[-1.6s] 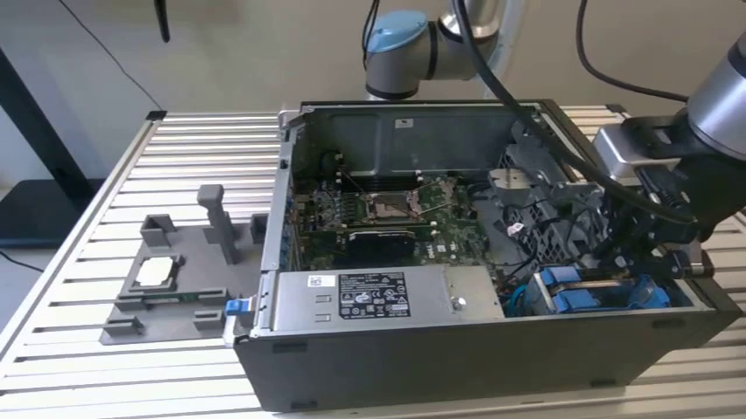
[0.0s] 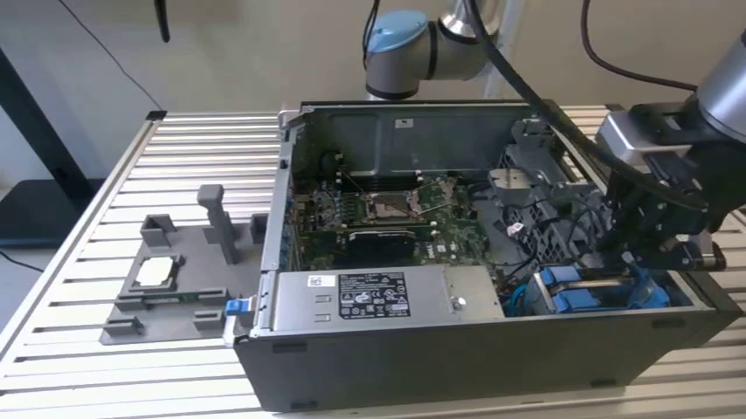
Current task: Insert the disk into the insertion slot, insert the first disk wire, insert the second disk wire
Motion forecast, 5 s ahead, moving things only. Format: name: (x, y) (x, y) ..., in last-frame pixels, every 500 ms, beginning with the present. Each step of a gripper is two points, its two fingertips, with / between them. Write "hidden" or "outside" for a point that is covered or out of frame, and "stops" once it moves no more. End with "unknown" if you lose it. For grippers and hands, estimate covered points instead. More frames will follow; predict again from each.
gripper: (606, 247)/(613, 261) (615, 234)/(622, 248) (619, 225)/(627, 239) (619, 220)/(627, 234) (615, 215)/(623, 229) (609, 211)/(617, 225) (598, 206)/(605, 220) (584, 198)/(591, 212) (574, 198)/(580, 211) (563, 196)/(569, 209) (554, 195)/(560, 208)

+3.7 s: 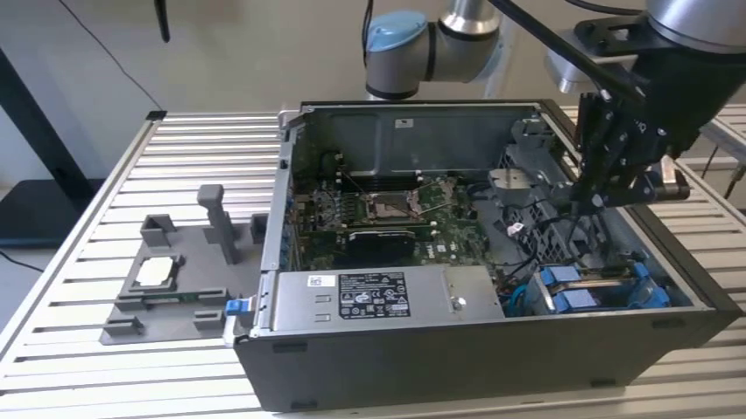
gripper: (579, 197)/(585, 210) (571, 199)/(577, 211) (558, 195)/(564, 207) (553, 197)/(559, 209) (550, 198)/(556, 210) (551, 199)/(557, 211) (550, 200)/(556, 212) (550, 200)/(556, 213) (551, 202)/(555, 211) stops

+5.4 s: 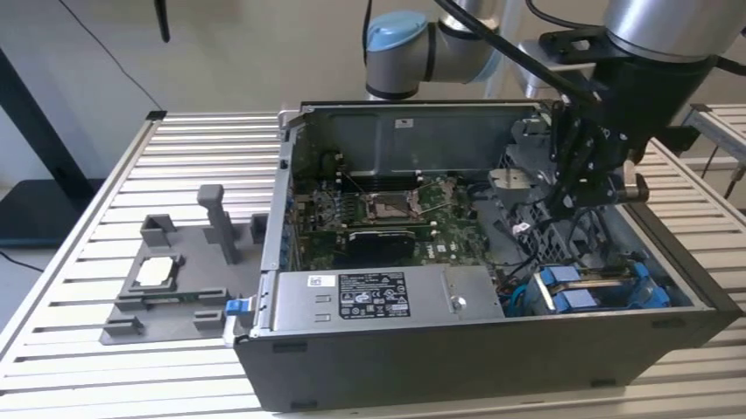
black disk cable with white tag: (532, 234) (533, 235) (535, 235) (537, 236) (539, 236) (541, 237) stops
gripper: (556, 207)/(559, 211) (561, 210)/(563, 214) (563, 213)/(565, 217) (565, 216)/(567, 221) (572, 221)/(574, 226) (580, 226)/(582, 230) (583, 230)/(586, 235) (585, 236)/(587, 240) (588, 242)/(591, 247) (590, 248)/(593, 253) (589, 253)/(591, 257)

